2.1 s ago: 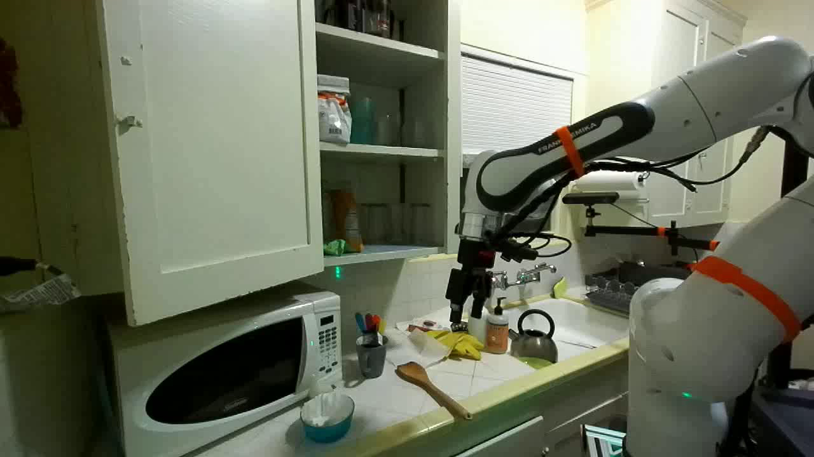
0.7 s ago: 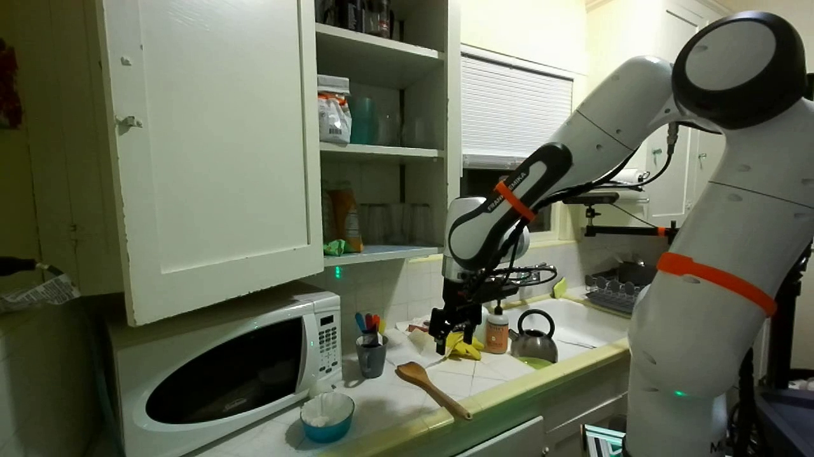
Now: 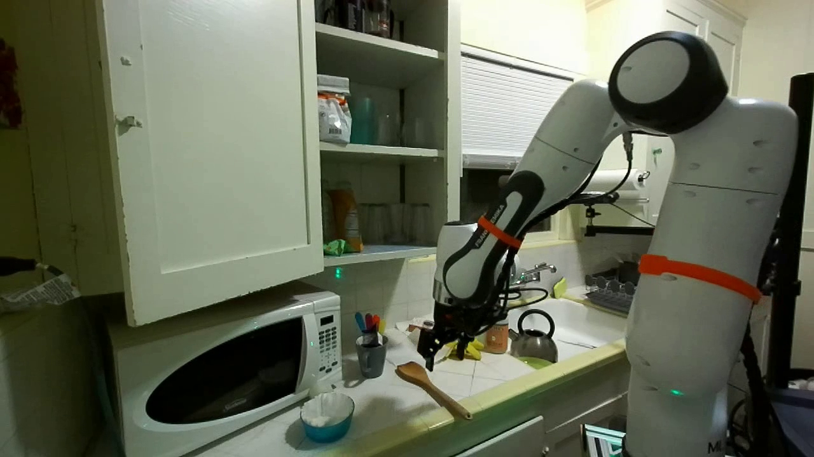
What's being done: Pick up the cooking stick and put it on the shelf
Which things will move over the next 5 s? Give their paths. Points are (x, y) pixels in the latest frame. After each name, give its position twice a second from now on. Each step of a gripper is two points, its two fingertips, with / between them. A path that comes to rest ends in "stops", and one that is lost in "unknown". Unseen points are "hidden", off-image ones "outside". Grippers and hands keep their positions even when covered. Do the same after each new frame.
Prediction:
wooden cooking spoon: (430, 387) (430, 387) (430, 387) (430, 387) (430, 387) (429, 387) (426, 389) (422, 389) (415, 372) (409, 355) (408, 353)
gripper: (458, 357)/(430, 368) (468, 393)/(439, 409) (468, 393)/(442, 410) (460, 392)/(438, 409) (458, 394)/(437, 412) (469, 402)/(445, 418) (463, 416)/(449, 424) (463, 421)/(456, 425) (455, 384)/(449, 389) (440, 337)/(433, 342) (432, 319)/(425, 323)

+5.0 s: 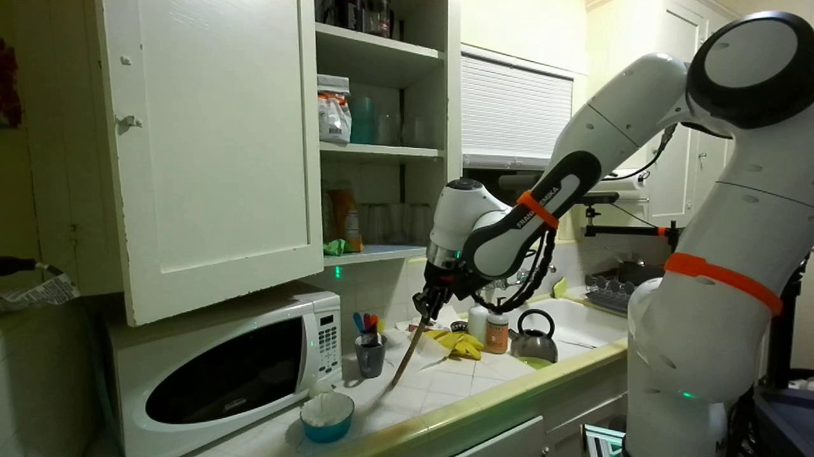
wooden cooking spoon: (408, 353) (409, 358) (412, 374) (407, 379) (410, 384) (411, 385) (412, 386) (418, 360) (425, 329) (431, 300) (426, 292)
gripper: (432, 319)/(425, 323) (443, 343)/(437, 348) (455, 377)/(449, 382) (455, 395)/(449, 400) (445, 395)/(430, 410) (441, 399)/(430, 409) (442, 401)/(437, 406) (461, 389)/(455, 394) (453, 344)/(446, 348) (459, 320)/(452, 324) (457, 313)/(450, 317)

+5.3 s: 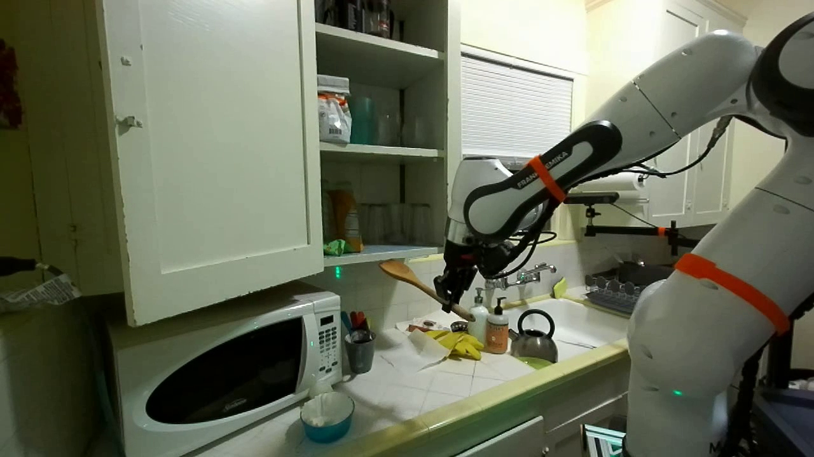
wooden cooking spoon: (424, 288) (418, 264) (423, 253) (429, 243) (439, 229) (443, 217) (435, 213) (423, 214) (411, 214) (402, 218) (396, 224)
gripper: (454, 308)/(447, 312) (442, 289)/(436, 291) (445, 281)/(438, 284) (455, 265)/(449, 269) (466, 244)/(460, 249) (484, 225)/(480, 232) (478, 216)/(475, 224) (463, 216)/(462, 223) (448, 197)/(449, 205) (442, 202)/(443, 209) (438, 208)/(439, 215)

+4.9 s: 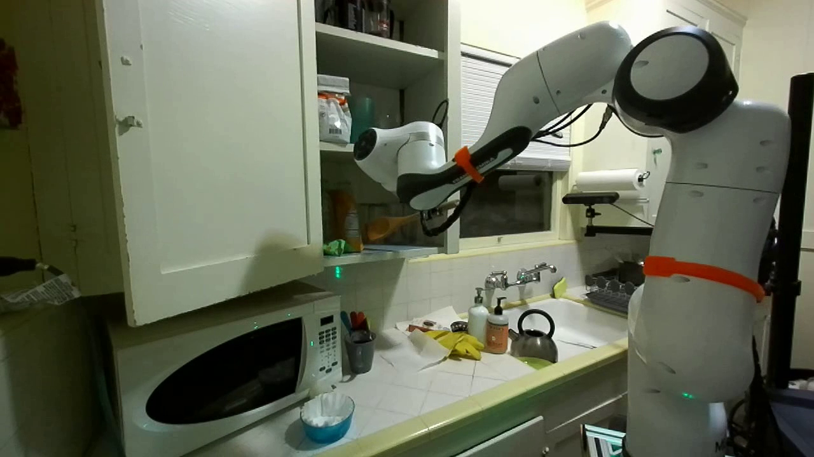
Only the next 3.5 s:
wooden cooking spoon: (398, 223) (391, 226) (384, 229) (379, 234) (378, 244) stops
gripper: (438, 206)/(440, 214) (428, 213)/(430, 220) (414, 220)/(415, 228) (404, 225)/(404, 233) (399, 224)/(401, 244) (397, 214)/(395, 239) (430, 218)/(421, 239) (447, 221)/(435, 239)

